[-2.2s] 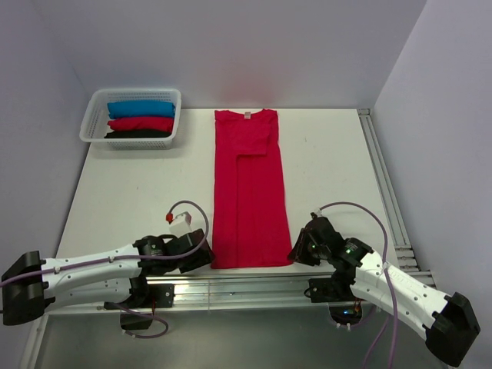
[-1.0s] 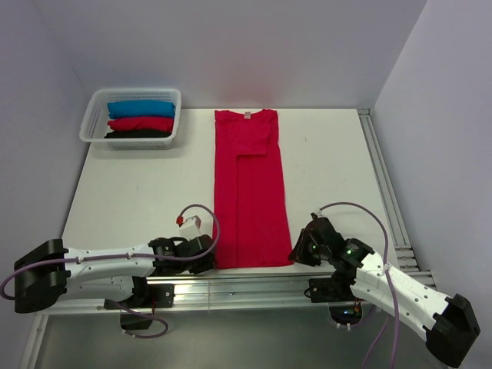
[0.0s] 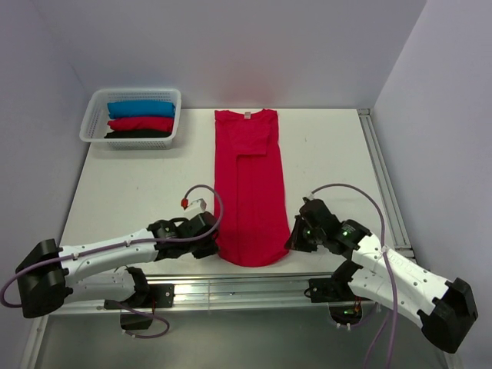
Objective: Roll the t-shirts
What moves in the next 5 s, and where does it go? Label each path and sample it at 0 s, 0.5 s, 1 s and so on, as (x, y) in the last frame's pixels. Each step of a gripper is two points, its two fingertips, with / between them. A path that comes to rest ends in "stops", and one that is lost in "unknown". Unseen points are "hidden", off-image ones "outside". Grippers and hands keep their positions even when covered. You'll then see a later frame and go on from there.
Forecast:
red t-shirt: (249, 190) (249, 179) (249, 174) (248, 171) stops
robot's left gripper: (219, 249)/(219, 249) (219, 226)/(219, 226) (214, 206)/(214, 206) (213, 199)/(213, 199) (215, 196)/(215, 196) (215, 193)/(215, 193) (215, 190)/(215, 190) (215, 189)/(215, 189) (216, 187)/(216, 187) (214, 184)/(217, 183) (197, 178)/(209, 171)
robot's right gripper: (286, 246)/(286, 246) (290, 224)/(290, 224) (285, 206)/(285, 206) (282, 199)/(282, 199) (282, 191)/(282, 191) (281, 190)/(281, 190) (282, 187)/(282, 187) (282, 185)/(282, 185) (283, 183)/(283, 183) (277, 178)/(284, 181) (282, 172)/(293, 178)

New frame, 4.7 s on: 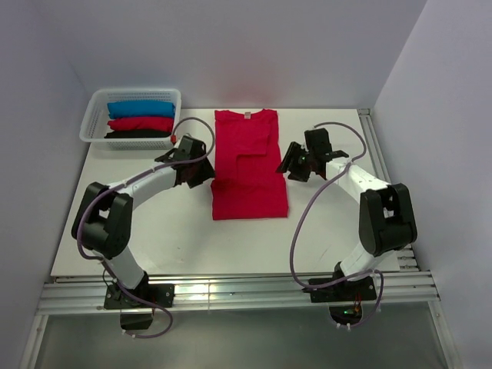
robot's left gripper: (203, 181)/(214, 175) (199, 197)/(208, 192) (211, 184)/(217, 181) (219, 182)/(222, 180) (215, 166)/(219, 164) (203, 203)/(213, 198) (217, 213)/(223, 211) (217, 214)/(223, 212) (208, 222)/(215, 219) (208, 224)/(219, 221) (214, 218)/(220, 216)
robot's right gripper: (278, 171)/(288, 176) (284, 196)/(295, 201) (283, 196)/(292, 200) (283, 195)/(291, 199) (282, 196)/(291, 200) (284, 208)/(292, 211) (284, 212)/(286, 213) (286, 217)/(286, 217) (284, 218)/(291, 220) stops

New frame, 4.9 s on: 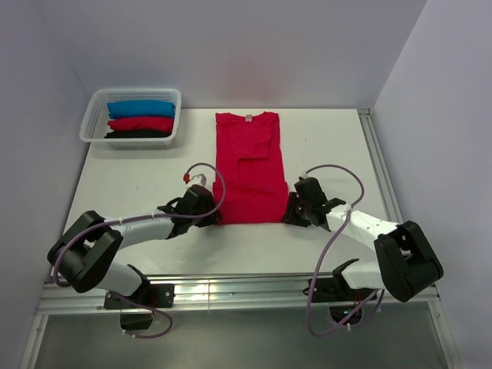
red t-shirt: (249, 171) (249, 171) (249, 171) (248, 175) (246, 179) (244, 168) (244, 164) (244, 162) stops
robot's left gripper: (213, 218)/(221, 216) (213, 219)/(220, 217) (219, 217)/(219, 217) (215, 224)/(215, 224) (213, 225)/(213, 225) (210, 201)/(210, 201) (207, 184)/(207, 184) (209, 173)/(209, 173) (209, 165)/(209, 165) (212, 163)/(212, 163) (202, 159)/(212, 152)
robot's right gripper: (283, 220)/(289, 222) (285, 221)/(286, 221) (285, 221)/(285, 221) (285, 225)/(285, 225) (286, 224)/(286, 224) (281, 203)/(281, 203) (279, 185)/(279, 185) (278, 176)/(278, 176) (276, 168)/(276, 168) (278, 167)/(278, 167) (276, 158)/(285, 161)

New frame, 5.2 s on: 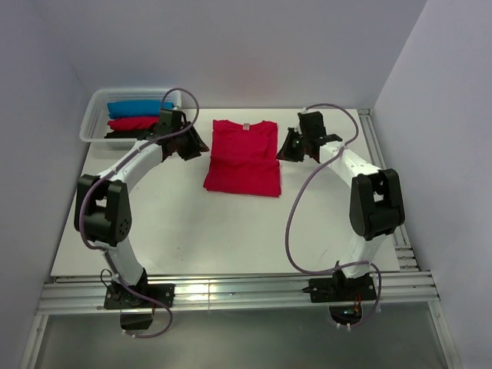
red t-shirt: (244, 158) (244, 158) (243, 158) (243, 158) (242, 160) (238, 172) (236, 191) stops
robot's left gripper: (201, 154)/(208, 150) (220, 160)/(224, 159) (216, 159)/(219, 157) (209, 161)/(216, 156) (219, 182)/(225, 179) (216, 200)/(222, 197) (209, 220)/(217, 217) (191, 216)/(211, 209) (182, 226)/(202, 217) (183, 223)/(201, 216) (183, 229)/(201, 221)
robot's right gripper: (277, 157)/(277, 157) (256, 162)/(256, 162) (252, 162)/(252, 162) (256, 157)/(258, 159) (259, 185)/(259, 185) (262, 199)/(262, 199) (262, 220)/(263, 220) (267, 206)/(282, 207) (276, 218)/(290, 220) (278, 219)/(290, 222) (275, 227)/(288, 229)

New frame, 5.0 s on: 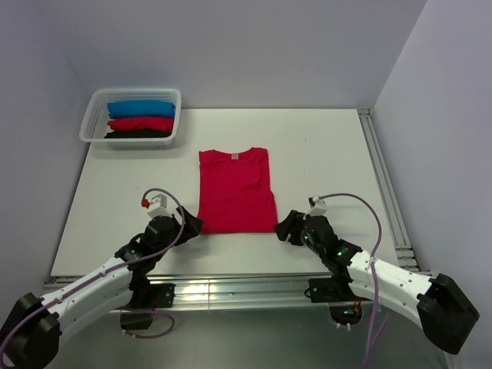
red t-shirt: (236, 192) (236, 192) (236, 192) (236, 192) (237, 194) (239, 196) (240, 197) (242, 194) (242, 186) (242, 179) (241, 184)
robot's left gripper: (183, 229)/(201, 221) (186, 226)/(203, 219) (190, 228)/(205, 222) (196, 227)/(205, 223) (203, 226)/(204, 226) (205, 227)/(206, 227) (202, 223)/(203, 223) (201, 213)/(202, 213) (204, 200)/(205, 200) (206, 189)/(206, 188) (203, 214)/(203, 214)
robot's right gripper: (274, 227)/(288, 229) (270, 226)/(282, 227) (269, 226)/(277, 226) (270, 226)/(274, 226) (270, 228)/(270, 228) (270, 233)/(270, 233) (270, 237)/(270, 237) (272, 230)/(272, 230) (274, 215)/(274, 215) (274, 199)/(274, 199) (270, 223)/(281, 224)

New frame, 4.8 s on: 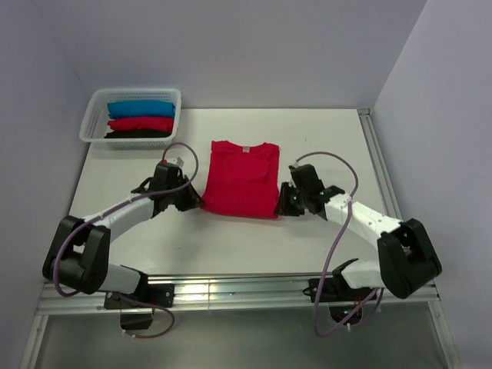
red t-shirt: (243, 181) (238, 190) (238, 190) (238, 190) (238, 190) (238, 190) (238, 192) (238, 185) (239, 176) (243, 164) (248, 152)
robot's left gripper: (203, 203)/(204, 203) (204, 222)/(204, 222) (200, 221)/(202, 221) (198, 225)/(206, 222) (197, 225)/(203, 222) (201, 223)/(202, 223) (203, 220)/(203, 220) (198, 203)/(198, 203) (199, 185)/(199, 185) (204, 164)/(204, 164) (215, 151)/(215, 151)
robot's right gripper: (274, 213)/(278, 213) (268, 231)/(280, 231) (269, 225)/(279, 225) (268, 228)/(276, 228) (272, 227)/(274, 227) (273, 227)/(273, 227) (265, 225)/(265, 225) (270, 212)/(270, 212) (268, 195)/(268, 195) (271, 182)/(271, 182) (278, 169)/(278, 169)

